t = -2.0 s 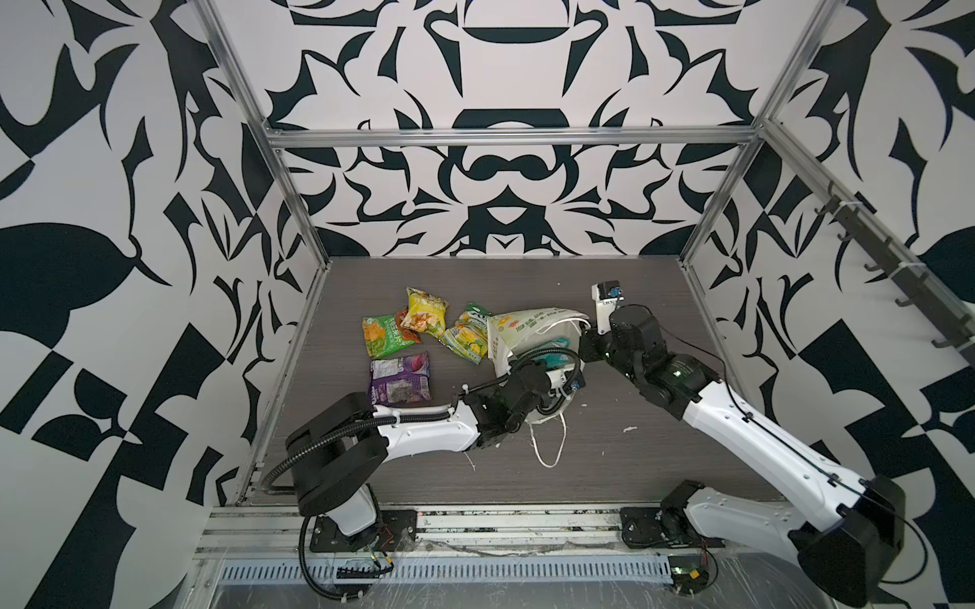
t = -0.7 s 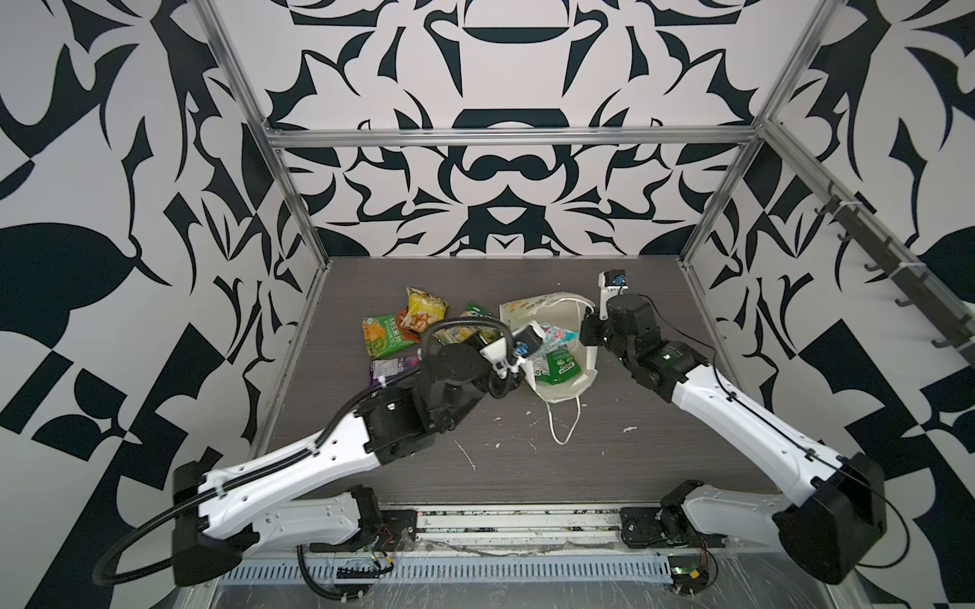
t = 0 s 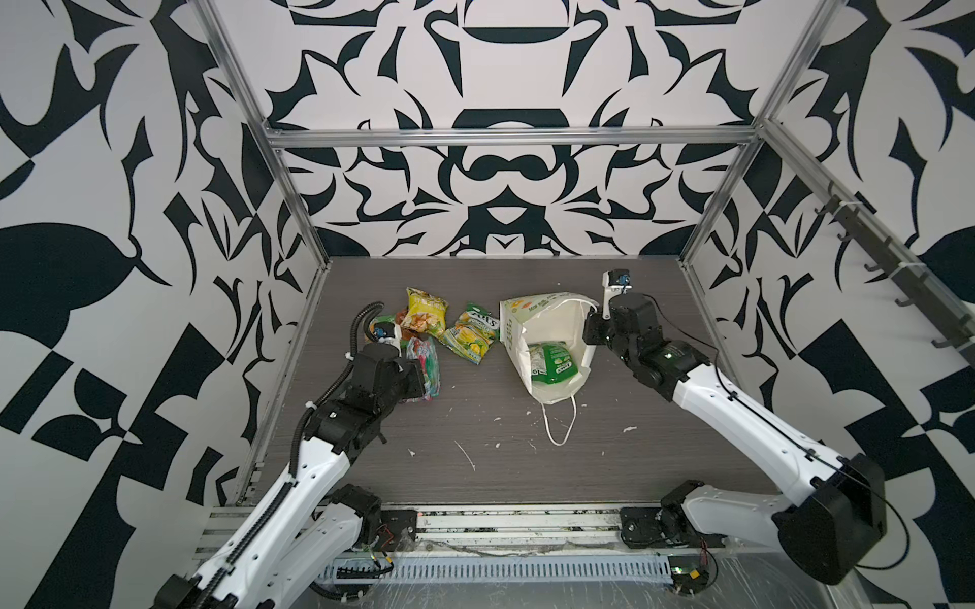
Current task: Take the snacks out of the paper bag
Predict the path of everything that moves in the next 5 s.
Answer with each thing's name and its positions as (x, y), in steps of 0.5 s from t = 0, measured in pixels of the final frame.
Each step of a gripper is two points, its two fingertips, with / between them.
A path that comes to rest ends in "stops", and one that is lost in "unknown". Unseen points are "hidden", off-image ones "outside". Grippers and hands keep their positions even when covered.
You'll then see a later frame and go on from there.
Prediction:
teal Fox's candy packet: (421, 368) (443, 379) (446, 382) stops
yellow snack packet: (425, 312) (425, 312) (425, 312) (425, 312) (425, 316) (426, 322) (439, 335) stops
robot's left gripper: (417, 363)/(417, 363) (440, 370)/(440, 370) (428, 377)/(444, 371) (415, 345)/(445, 342) (390, 286)/(425, 284) (412, 313)/(440, 312) (429, 323)/(451, 321) (420, 325)/(450, 321) (354, 332)/(389, 319) (372, 329)/(394, 323) (377, 295)/(406, 293)

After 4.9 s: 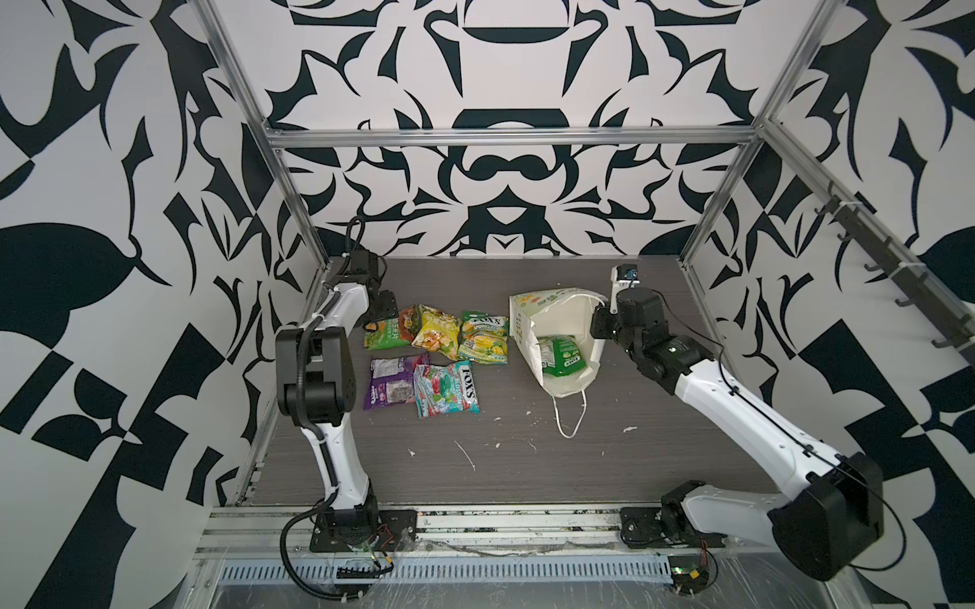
green Fox's candy packet: (562, 356) (557, 359) (554, 361) (556, 362) hidden hidden hidden (562, 336) (554, 350) hidden hidden
robot's left gripper: (365, 317)/(392, 312) (471, 284)/(496, 301) (541, 353)/(551, 381) (553, 347)/(558, 374) (549, 351)/(552, 380) (546, 348)/(548, 373) (546, 341)/(547, 347) (540, 343)/(541, 350) (538, 327)/(541, 334) (533, 328)/(536, 339) (536, 328)/(542, 357)

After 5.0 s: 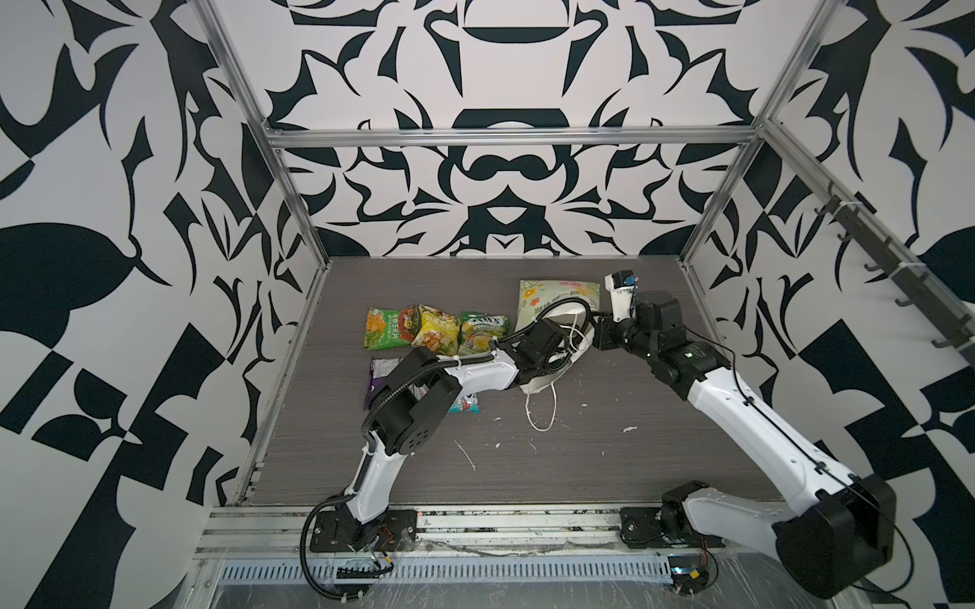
white floral paper bag: (558, 329) (560, 329) (571, 314) (569, 316) (569, 318) (564, 315) (561, 318) (561, 324) (548, 351) (551, 356) (558, 352)
green Fox's candy packet: hidden (561, 347) (567, 327) (566, 326) (565, 331) (562, 327) (553, 329) (545, 339) (526, 365) (533, 367) (548, 362)
robot's left gripper: (536, 328)/(542, 358) (540, 326)/(546, 358) (542, 334)/(542, 335) (542, 325)/(542, 325) (549, 319)/(549, 319) (538, 323)/(544, 334) (525, 318)/(539, 334) (527, 322)/(540, 335) (504, 329)/(519, 349) (527, 350)/(536, 368) (565, 312)/(575, 329)
robot's right gripper: (591, 317)/(592, 317) (591, 317)/(592, 317) (594, 317)/(595, 317) (602, 314)/(603, 314) (605, 311)/(605, 311) (594, 315)/(598, 315) (589, 301)/(603, 300) (577, 304)/(593, 304) (598, 327)/(614, 328) (556, 347)/(569, 341) (581, 352)/(597, 345)

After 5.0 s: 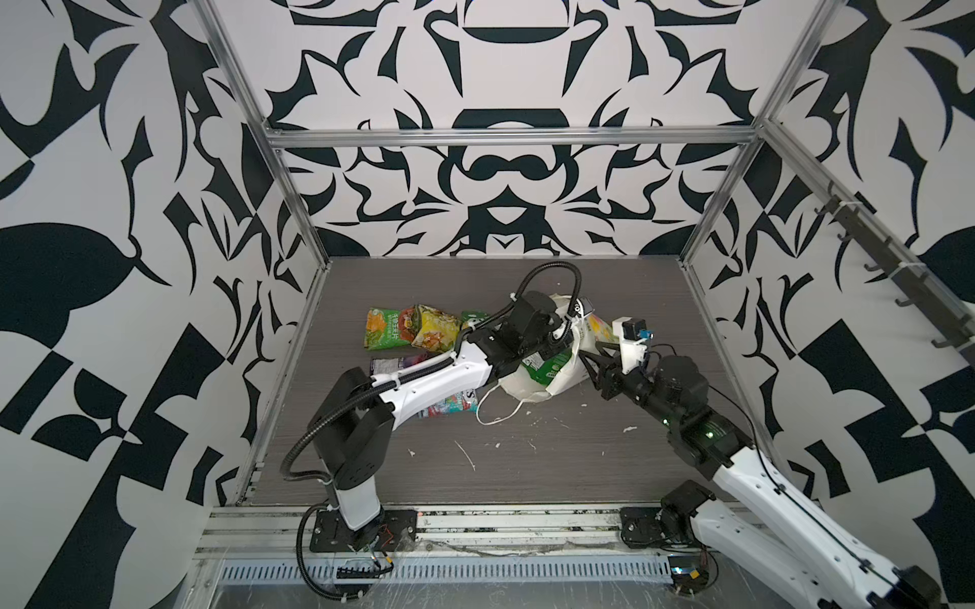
white floral paper bag: (558, 353) (569, 341) (572, 330) (568, 329) (566, 329) (563, 333) stops
green Fox's candy packet: (547, 362) (563, 355) (568, 344) (565, 343) (564, 343) stops
robot's left gripper: (563, 313)/(573, 330) (575, 298)/(587, 314) (566, 309)/(578, 325) (565, 308)/(577, 325) (564, 308)/(576, 324) (562, 308)/(576, 326) (557, 308)/(568, 324) (539, 321)/(549, 339) (528, 303)/(544, 329) (542, 287)/(555, 323) (554, 306)/(556, 316)
robot's right gripper: (580, 351)/(595, 344) (590, 343)/(609, 341) (594, 328)/(605, 329) (584, 321)/(591, 320) (586, 316)/(591, 315) (590, 311)/(591, 311) (600, 312)/(600, 312) (610, 311)/(610, 311) (606, 311)/(607, 311) stops

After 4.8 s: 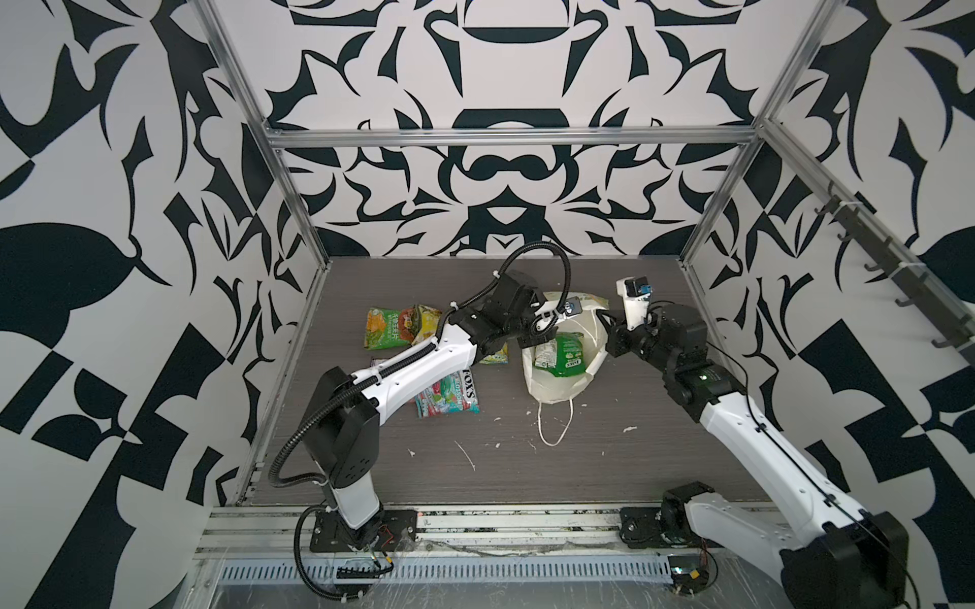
white floral paper bag: (564, 346) (570, 331) (577, 316) (580, 318) (582, 321) (580, 320) (576, 318) (567, 312) (565, 312) (567, 311) (573, 305)
green Fox's candy packet: (559, 355) (566, 338) (572, 322) hidden hidden (588, 341) (587, 338) hidden hidden hidden (598, 325)
robot's left gripper: (549, 304)/(555, 326) (555, 308)/(557, 313) (562, 294)/(562, 294) (569, 306)/(569, 306) (581, 334)/(582, 334) (588, 328)/(588, 328) (588, 327)/(588, 328) (589, 328)/(589, 328) (586, 328)/(586, 328) (574, 314)/(574, 314) (575, 299)/(575, 299)
robot's right gripper: (600, 313)/(600, 312) (598, 302)/(598, 301) (604, 287)/(618, 286) (625, 358)/(632, 361) (599, 360)/(603, 363) (585, 347)/(589, 352) (573, 334)/(577, 344) (564, 324)/(568, 335) (567, 330)/(567, 330) (593, 339)/(593, 340) (605, 332)/(605, 332)

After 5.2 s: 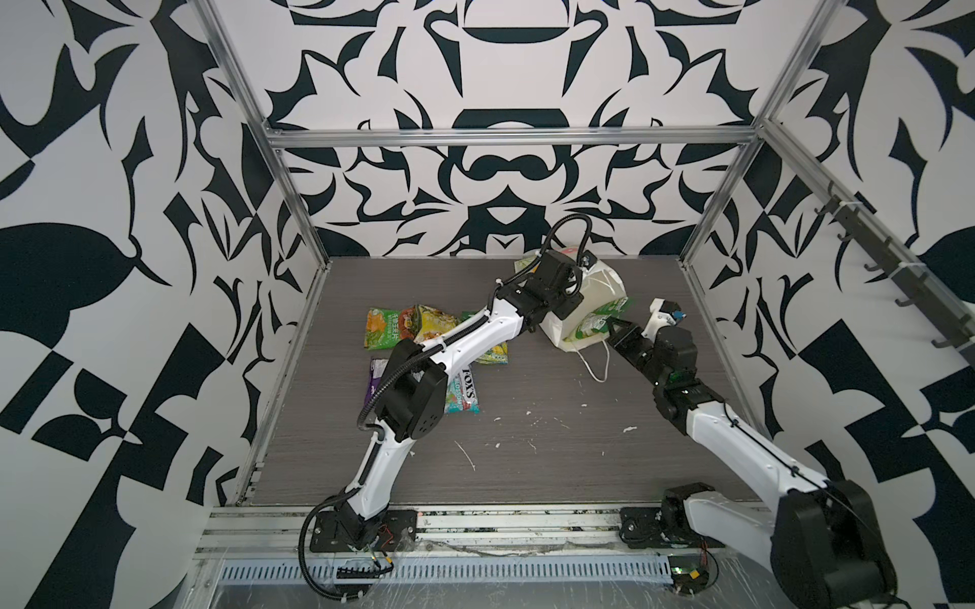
white floral paper bag: (576, 301) (573, 291) (588, 269) (574, 263) (578, 274) (576, 286) stops
green Fox's candy packet: (597, 323) (588, 355) (559, 394) (559, 394) (559, 394) (559, 394) (558, 394) (555, 393) (543, 392) (524, 389) (503, 385)
robot's left gripper: (570, 287)/(571, 287) (564, 282)/(565, 282) (556, 252)/(556, 252) (546, 241)/(546, 241) (549, 255)/(549, 255) (539, 266)/(557, 259) (490, 257)/(530, 256) (447, 321)/(485, 332) (445, 310)/(484, 321) (434, 310)/(475, 319) (425, 310)/(466, 317)
robot's right gripper: (609, 321)/(609, 321) (603, 323)/(603, 323) (586, 343)/(592, 345) (604, 350)/(615, 355) (618, 330)/(630, 335) (614, 312)/(625, 317) (613, 316)/(630, 321) (571, 384)/(599, 391) (552, 392)/(567, 394) (531, 392)/(546, 394) (507, 389)/(523, 393)

